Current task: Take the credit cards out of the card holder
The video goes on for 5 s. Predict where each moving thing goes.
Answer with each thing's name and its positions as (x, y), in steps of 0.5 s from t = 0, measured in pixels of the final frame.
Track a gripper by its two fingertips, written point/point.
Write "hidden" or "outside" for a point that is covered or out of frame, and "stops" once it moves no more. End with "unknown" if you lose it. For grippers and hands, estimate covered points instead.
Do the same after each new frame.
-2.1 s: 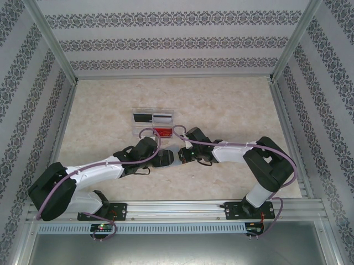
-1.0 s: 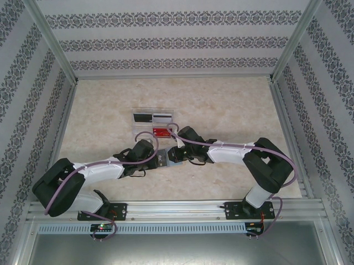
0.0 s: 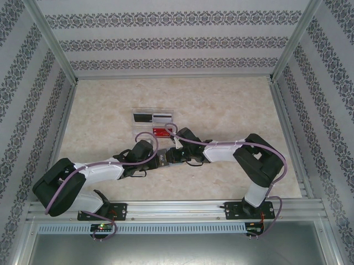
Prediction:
black VIP card: (162, 158) (162, 158) (162, 158) (162, 158) (164, 157) (164, 157) (166, 156) (171, 153) (175, 150) (170, 148) (166, 148)
left gripper: (156, 161)/(156, 163) (156, 161)/(156, 163) (156, 161)/(156, 163) (156, 161)/(156, 163) (156, 161)/(156, 163) (156, 161)/(156, 163) (156, 161)/(156, 163) (158, 160)/(158, 162) (162, 157)/(161, 160) (167, 152)/(165, 157) (166, 150)/(164, 155)
right gripper: (167, 155)/(170, 157) (167, 155)/(169, 157) (167, 155)/(169, 157) (167, 155)/(168, 157) (170, 154)/(170, 156) (169, 153)/(170, 156) (171, 153)/(172, 155) (176, 152)/(176, 153) (179, 149)/(180, 150) (175, 146)/(175, 148) (171, 147)/(171, 149)

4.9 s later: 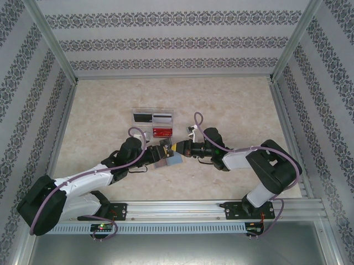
black VIP card: (166, 148) (165, 148) (164, 149) (163, 149) (162, 149) (161, 150) (153, 148) (146, 136) hidden hidden hidden
left gripper: (166, 150)/(164, 156) (164, 150)/(163, 154) (162, 150)/(161, 153) (161, 151)/(161, 152) (159, 151)/(159, 153) (159, 151)/(159, 153) (151, 150)/(151, 151) (144, 138)/(144, 140) (144, 130)/(144, 131) (142, 124)/(142, 125) (143, 121)/(143, 122)
right gripper: (171, 147)/(171, 149) (170, 147)/(170, 149) (169, 148)/(169, 150) (168, 148)/(168, 150) (167, 148)/(167, 151) (166, 146)/(167, 152) (171, 142)/(174, 149) (179, 144)/(184, 149) (185, 152)/(197, 142) (187, 154)/(199, 143) (188, 154)/(200, 142)

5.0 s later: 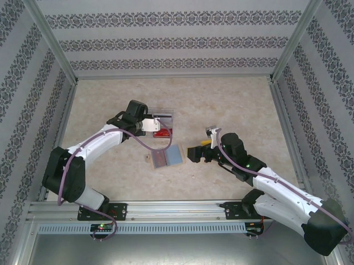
left gripper: (143, 121)/(143, 122) (143, 119)/(143, 120) (143, 116)/(143, 118) (143, 113)/(143, 118) (143, 105)/(143, 116) (143, 99)/(138, 112) (136, 124)/(133, 128) (152, 145)/(150, 149) (161, 159)/(160, 162) stops
right gripper: (188, 154)/(200, 142) (187, 154)/(200, 143) (187, 154)/(200, 143) (187, 154)/(200, 144) (186, 154)/(200, 144) (189, 153)/(201, 145) (186, 156)/(195, 150) (183, 157)/(188, 156) (181, 158)/(184, 159) stops

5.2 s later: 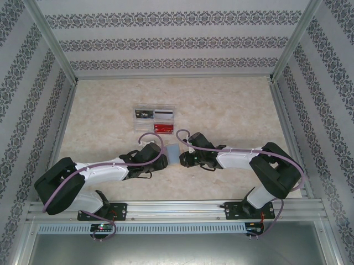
left gripper: (164, 161)/(164, 163) (168, 158)/(168, 161) (172, 156)/(171, 159) (170, 155)/(170, 158) (161, 156)/(161, 158) (153, 156)/(153, 159) stops
right gripper: (181, 159)/(183, 161) (180, 159)/(182, 161) (180, 159)/(182, 161) (178, 158)/(179, 160) (172, 154)/(174, 157) (167, 151)/(170, 155) (165, 151)/(167, 155) stops

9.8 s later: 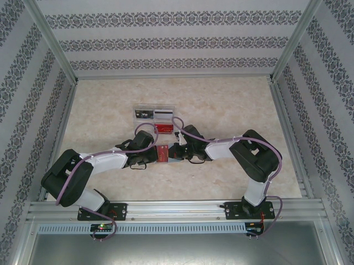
red VIP card: (163, 153) (165, 153) (166, 152) (167, 152) (176, 149) (180, 138) (174, 127) (163, 129) hidden hidden hidden
left gripper: (155, 155)/(155, 157) (155, 155)/(155, 157) (155, 155)/(155, 157) (155, 155)/(155, 157) (155, 155)/(155, 157) (157, 149)/(156, 152) (150, 148)/(149, 151) (138, 154)/(138, 157) (135, 157)/(135, 159) stops
right gripper: (168, 152)/(169, 153) (171, 151)/(172, 153) (171, 150)/(172, 153) (172, 151)/(173, 152) (181, 148)/(181, 150) (184, 139)/(184, 140) (178, 129)/(179, 131) (169, 129)/(169, 130) (165, 129)/(165, 130) stops

